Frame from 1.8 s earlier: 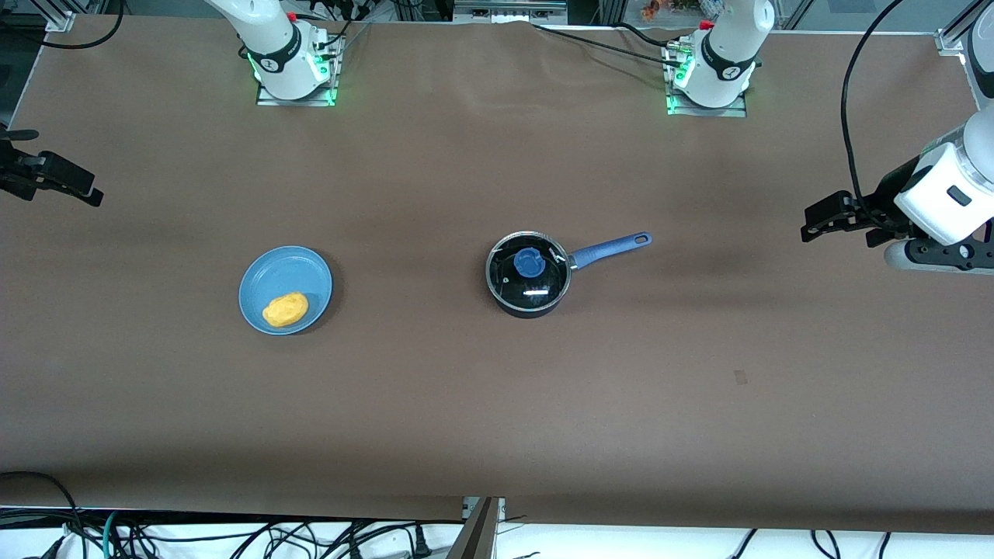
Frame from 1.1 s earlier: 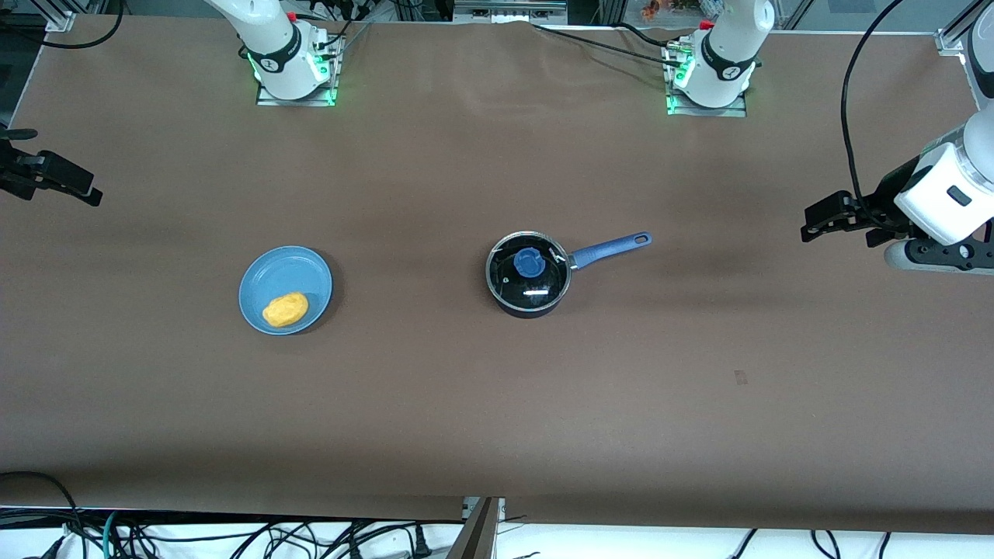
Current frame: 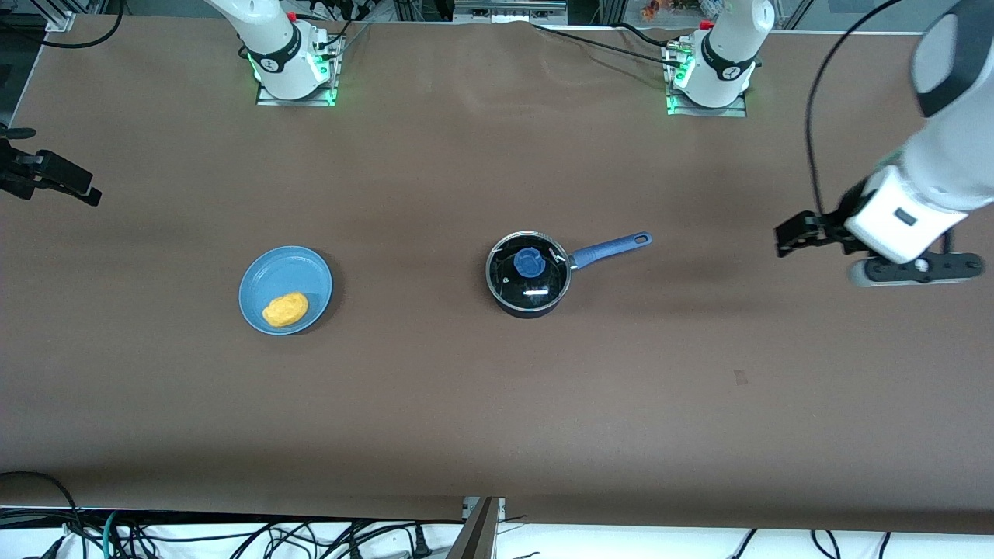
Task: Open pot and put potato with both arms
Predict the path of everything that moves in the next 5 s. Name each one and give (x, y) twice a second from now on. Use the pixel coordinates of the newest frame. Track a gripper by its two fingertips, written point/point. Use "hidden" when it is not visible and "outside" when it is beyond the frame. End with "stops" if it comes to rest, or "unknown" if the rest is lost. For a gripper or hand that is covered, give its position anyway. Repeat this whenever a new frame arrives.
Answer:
robot's left gripper: (781, 251)/(842, 248) (657, 238)/(713, 226) (562, 256)/(610, 238) (518, 281)/(559, 261) (514, 283)/(553, 263) (511, 281)/(549, 260) (509, 282)/(545, 261) (510, 280)/(543, 261) stops
robot's right gripper: (34, 194)/(96, 199) (57, 197)/(119, 200) (73, 203)/(135, 205) (74, 203)/(136, 205) (82, 197)/(143, 198) (93, 200)/(156, 199) stops

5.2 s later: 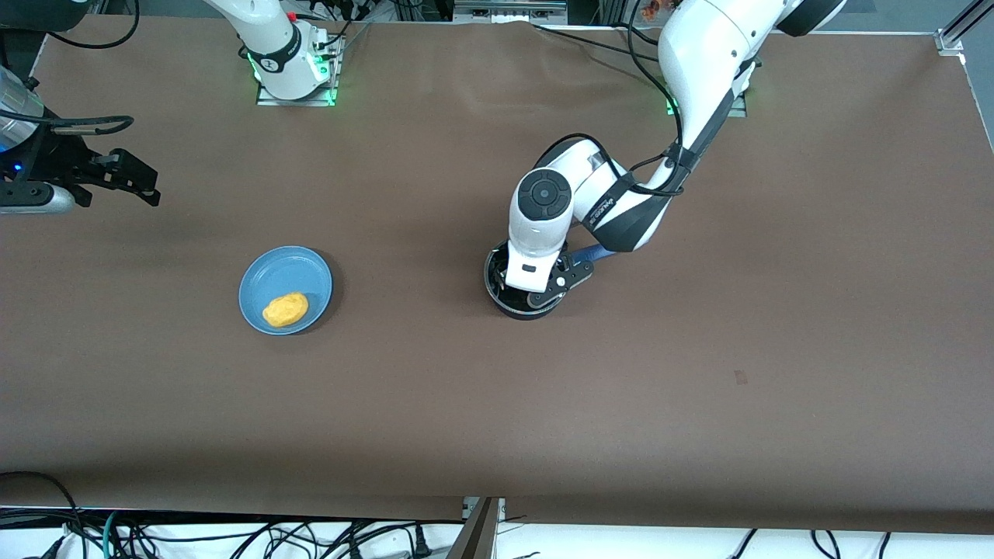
glass lid with blue knob: (527, 273) (538, 285) (584, 278) (674, 267) (765, 266) (796, 269) (782, 267) (780, 271) (774, 274) (764, 276) (755, 278)
yellow potato: (286, 309) (286, 309) (286, 309) (286, 309) (286, 309) (286, 309) (286, 309) (286, 309) (294, 308) (308, 307) (326, 306)
robot's left gripper: (518, 279)/(538, 267) (528, 290)/(546, 278) (577, 284)/(599, 274) (663, 269)/(689, 263) (769, 270)/(797, 267) (782, 274)/(809, 273) (762, 269)/(787, 268) (769, 269)/(791, 271) (759, 278)/(779, 280) (750, 279)/(769, 280) (745, 280)/(764, 281)
robot's right gripper: (91, 201)/(154, 200) (91, 201)/(154, 200) (98, 205)/(160, 204) (132, 235)/(190, 235) (146, 252)/(201, 251) (220, 297)/(263, 303) (249, 301)/(286, 317) (263, 301)/(296, 319) (270, 301)/(297, 316) (278, 302)/(301, 315) (313, 298)/(332, 317)

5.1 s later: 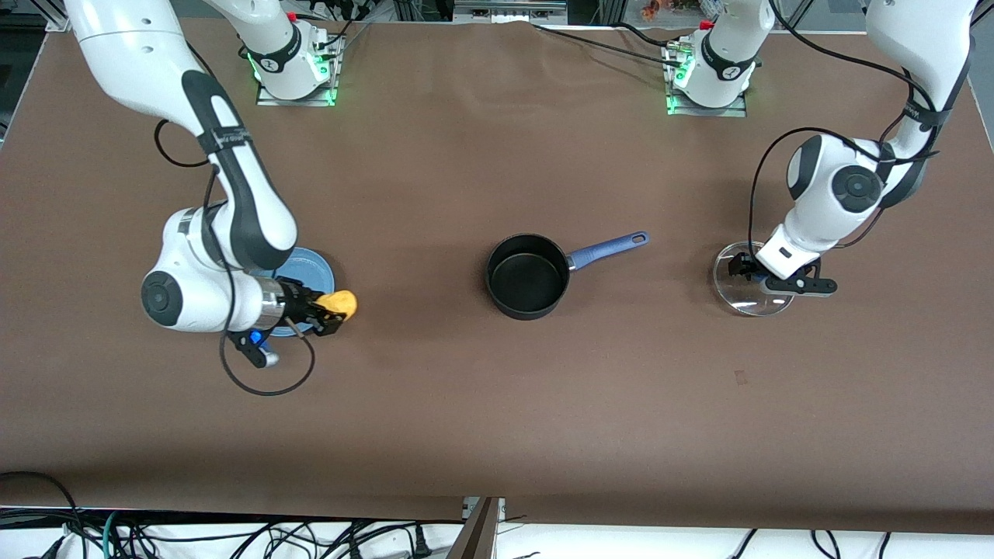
yellow potato: (335, 306) (417, 296) (502, 279) (533, 277) (534, 291) stops
robot's left gripper: (745, 280)/(765, 281) (741, 281)/(760, 281) (744, 283)/(763, 283) (737, 282)/(768, 282) (731, 284)/(766, 284) (728, 284)/(765, 283) (753, 283)/(793, 282) (795, 247)/(843, 245) (835, 213)/(895, 209) (862, 215)/(929, 207) (854, 226)/(919, 220)
robot's right gripper: (322, 297)/(342, 317) (401, 286)/(418, 310) (496, 266)/(509, 292) (523, 251)/(539, 287) (470, 271)/(489, 308) (373, 260)/(401, 296) (251, 214)/(294, 240) (149, 196)/(201, 205) (118, 187)/(176, 193) (105, 187)/(165, 192) (79, 187)/(145, 194)

